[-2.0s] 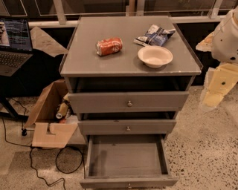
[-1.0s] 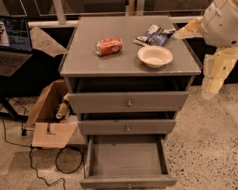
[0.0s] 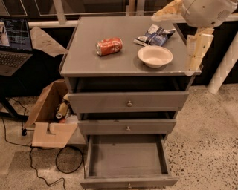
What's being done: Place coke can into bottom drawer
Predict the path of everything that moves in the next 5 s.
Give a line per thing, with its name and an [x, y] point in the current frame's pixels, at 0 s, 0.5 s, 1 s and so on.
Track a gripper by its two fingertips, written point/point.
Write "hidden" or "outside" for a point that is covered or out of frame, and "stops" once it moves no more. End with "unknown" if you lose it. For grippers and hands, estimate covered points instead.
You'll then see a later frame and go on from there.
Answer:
robot gripper: [152, 19]/[189, 75] [147, 13]/[179, 66] [143, 13]/[171, 60] [140, 13]/[166, 56] [139, 12]/[161, 55] [135, 11]/[155, 53] [126, 9]/[145, 50] [119, 8]/[139, 49] [113, 9]/[133, 50] [107, 12]/[129, 51] [105, 15]/[127, 53]

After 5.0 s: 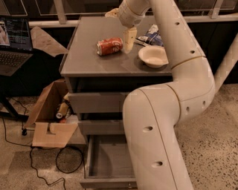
red coke can: [109, 46] [109, 46] [109, 46] [109, 48] [109, 52] [109, 52] [109, 52] [109, 52] [110, 52] [109, 51] [109, 49]
robot gripper: [105, 15]/[127, 53] [103, 17]/[125, 54] [102, 22]/[125, 56] [100, 26]/[124, 59] [100, 29]/[124, 61] [99, 31]/[123, 62] [97, 36]/[122, 64] [102, 44]/[116, 62] [105, 47]/[112, 59] [105, 46]/[111, 58] [104, 45]/[110, 56]

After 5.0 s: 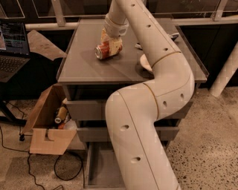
red coke can: [109, 49] [111, 38] [114, 31] [114, 28] [108, 32] [103, 35] [101, 33] [101, 28] [100, 22] [99, 25] [99, 28]
robot gripper: [104, 45]/[110, 56] [106, 34]/[112, 45] [109, 27]/[114, 38] [109, 24]/[114, 35] [103, 27]/[110, 39] [98, 31]/[105, 43] [96, 28]/[104, 41] [96, 21]/[103, 37] [96, 15]/[103, 33] [96, 18]/[102, 36] [96, 20]/[102, 39]

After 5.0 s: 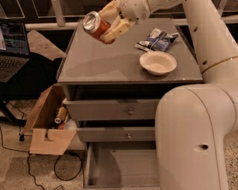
red coke can: [99, 28] [101, 32] [107, 36] [113, 44] [118, 58] [119, 70] [120, 73] [122, 83] [124, 93] [126, 101] [126, 105]
robot gripper: [96, 20]/[102, 39] [100, 23]/[104, 42] [106, 27]/[109, 47] [112, 34]/[114, 55] [116, 47]/[117, 69] [118, 59]/[117, 81] [119, 62]/[118, 84] [121, 74]/[119, 94] [123, 85]/[121, 104] [125, 94]/[123, 112] [126, 97]/[123, 115]

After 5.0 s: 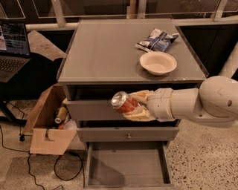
red coke can: [126, 105] [128, 112] [133, 123] [138, 137] [143, 147] [145, 150] [144, 150] [146, 152] [148, 156] [148, 161] [148, 162]
robot gripper: [126, 97]/[123, 115] [128, 105]/[125, 122] [133, 116]/[128, 132] [138, 130]/[133, 145] [143, 140]/[138, 154] [145, 144]/[140, 157] [145, 144]/[139, 157] [147, 147]/[141, 158] [149, 151]/[143, 162] [150, 156]/[143, 165] [150, 157]/[143, 166]

